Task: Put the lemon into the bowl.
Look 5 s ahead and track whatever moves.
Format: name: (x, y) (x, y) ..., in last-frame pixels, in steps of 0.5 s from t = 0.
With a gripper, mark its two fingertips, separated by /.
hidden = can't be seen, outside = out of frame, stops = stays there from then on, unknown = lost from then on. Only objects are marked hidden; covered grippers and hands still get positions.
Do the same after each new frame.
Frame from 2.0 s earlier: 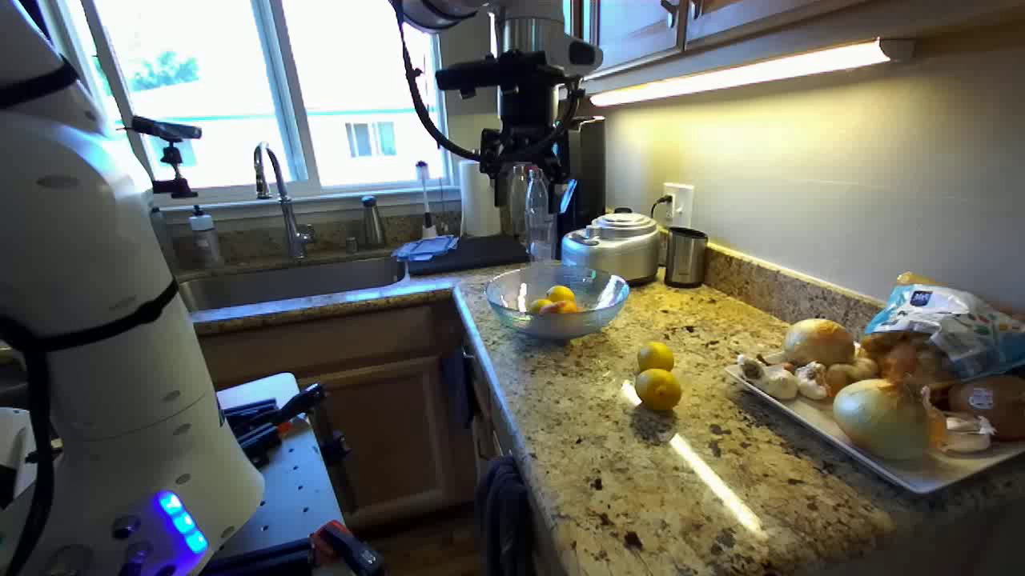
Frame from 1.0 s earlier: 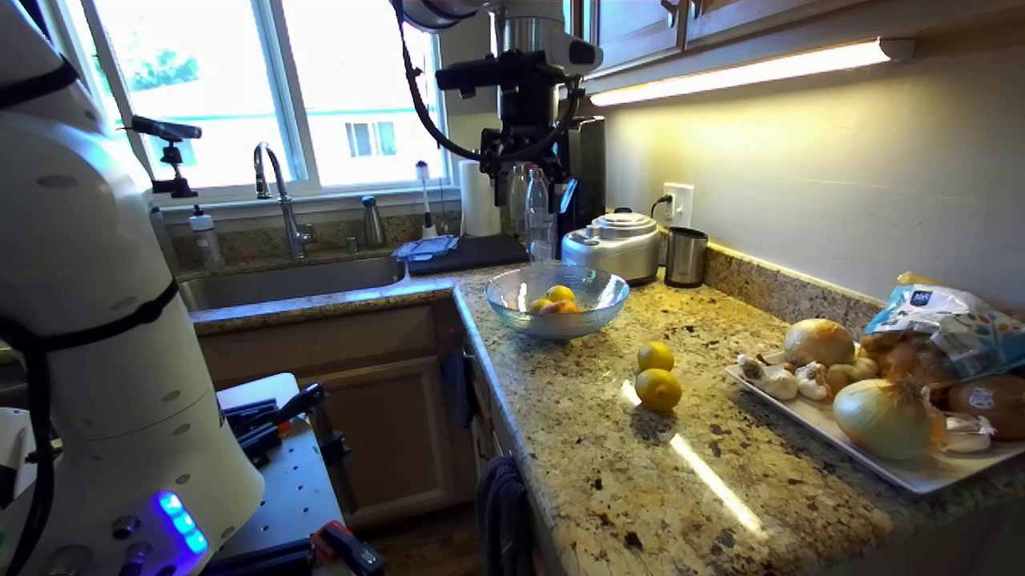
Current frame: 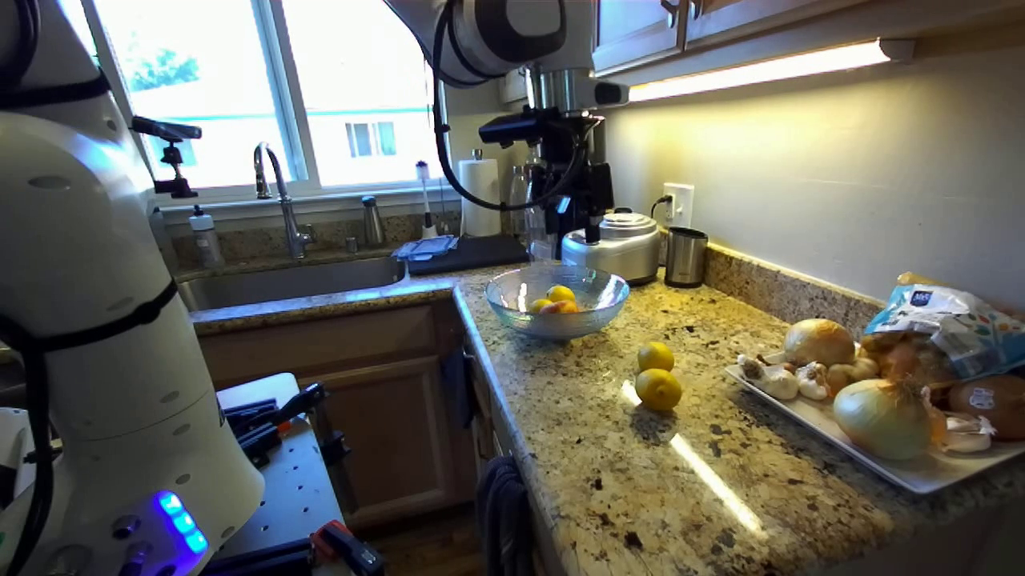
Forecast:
gripper: (594, 240)/(556, 233) (635, 288)/(610, 275) (643, 305)/(622, 290) (646, 309)/(639, 290) (662, 335)/(673, 313) (656, 354)/(678, 333) (649, 365)/(677, 345) (642, 382)/(673, 362) (641, 394)/(673, 371) (651, 398)/(682, 370) (646, 406)/(678, 377)

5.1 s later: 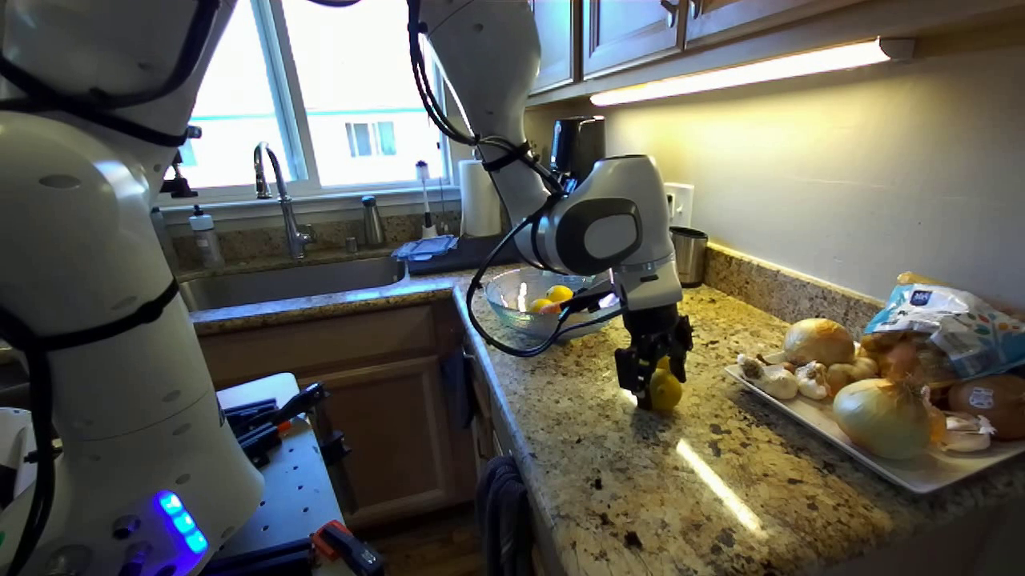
yellow lemon: (660, 389) (660, 391) (668, 392) (660, 340) (651, 289) (592, 255) (555, 263) (549, 279) (548, 290) (526, 294) (528, 294)
gripper: (648, 406)/(678, 379) (654, 406)/(675, 387) (663, 408)/(683, 389) (674, 376)/(692, 356) (657, 305)/(671, 287) (593, 262)/(599, 245) (556, 274)/(557, 259) (558, 299)/(557, 284) (562, 293)/(559, 274) (573, 279)/(567, 255) (607, 257)/(598, 234)

